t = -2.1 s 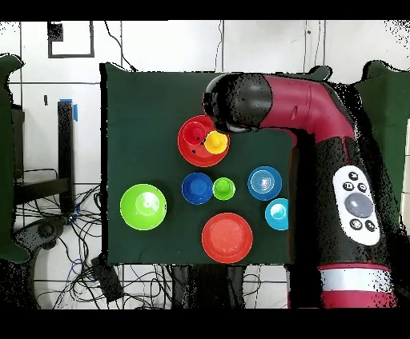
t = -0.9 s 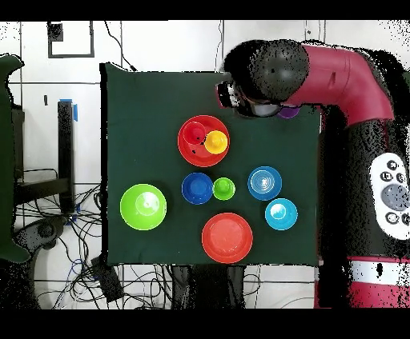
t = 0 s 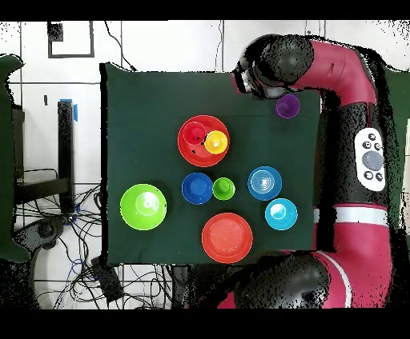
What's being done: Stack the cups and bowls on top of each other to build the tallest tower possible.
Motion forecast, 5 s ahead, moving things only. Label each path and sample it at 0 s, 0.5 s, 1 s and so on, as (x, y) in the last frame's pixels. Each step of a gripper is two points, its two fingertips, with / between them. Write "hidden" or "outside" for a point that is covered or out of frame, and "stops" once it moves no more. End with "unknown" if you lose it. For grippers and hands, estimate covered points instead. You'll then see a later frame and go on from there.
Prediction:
gripper: (242, 84)/(256, 80) (249, 87)/(261, 82) (254, 88)/(266, 84) (260, 80)/(273, 75) (267, 72)/(281, 66) (267, 77)/(281, 71) (274, 79)/(288, 74) (274, 81)/(287, 76) (267, 88)/(280, 84) (263, 94)/(275, 90) (261, 96)/(273, 91)

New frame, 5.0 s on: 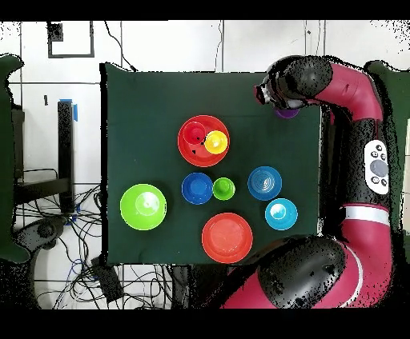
gripper: (261, 96)/(273, 91) (261, 97)/(273, 93) (265, 100)/(276, 95) (265, 101)/(277, 96) (269, 103)/(281, 98) (275, 106)/(287, 101) (275, 105)/(287, 101) (274, 105)/(286, 101) (273, 107)/(284, 102) stops

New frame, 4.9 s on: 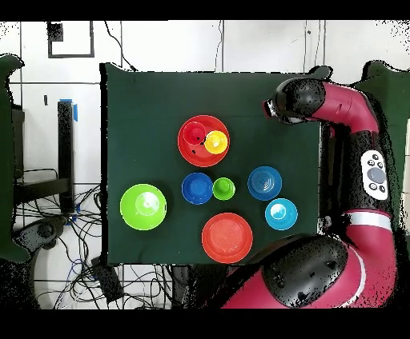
gripper: (270, 108)/(282, 103) (270, 109)/(281, 104) (270, 107)/(281, 102) (270, 106)/(281, 101) (277, 104)/(277, 104) (277, 104)/(277, 104) (278, 104)/(278, 104) (278, 101)/(278, 101) (274, 96)/(274, 96) (263, 92)/(263, 92) (249, 87)/(249, 87)

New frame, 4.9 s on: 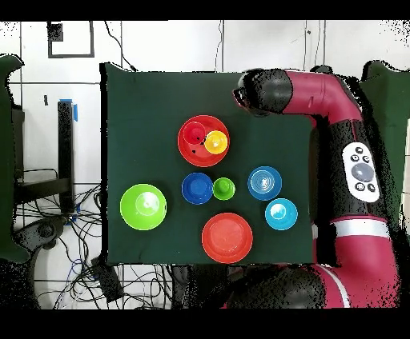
purple cup: hidden hidden hidden hidden hidden (227, 109) (223, 111) (221, 113) (219, 116) (218, 117) (216, 119)
gripper: (253, 88)/(253, 88) (237, 88)/(237, 88) (230, 95)/(230, 95) (230, 103)/(230, 103) (224, 112)/(224, 112) (217, 115)/(217, 115) (213, 116)/(213, 116) (211, 118)/(211, 118) (208, 121)/(208, 121) (206, 122)/(206, 122) (205, 124)/(205, 124)

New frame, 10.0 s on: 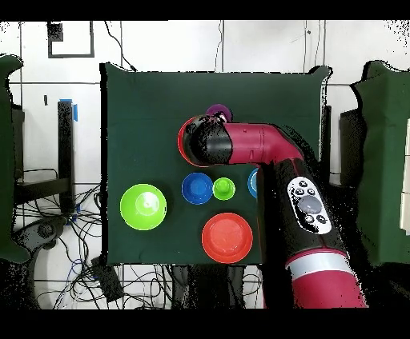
purple cup: (219, 118) (220, 118) (222, 122) (224, 133) (224, 146) (222, 153) (220, 151) (220, 149) (220, 147) (219, 146) (213, 149)
gripper: (208, 121)/(208, 121) (210, 117)/(210, 117) (210, 125)/(210, 125) (213, 135)/(213, 135) (214, 148)/(214, 148) (212, 157)/(212, 157) (210, 152)/(210, 152) (210, 150)/(210, 150) (210, 149)/(210, 149) (209, 146)/(209, 146) (203, 149)/(203, 149)

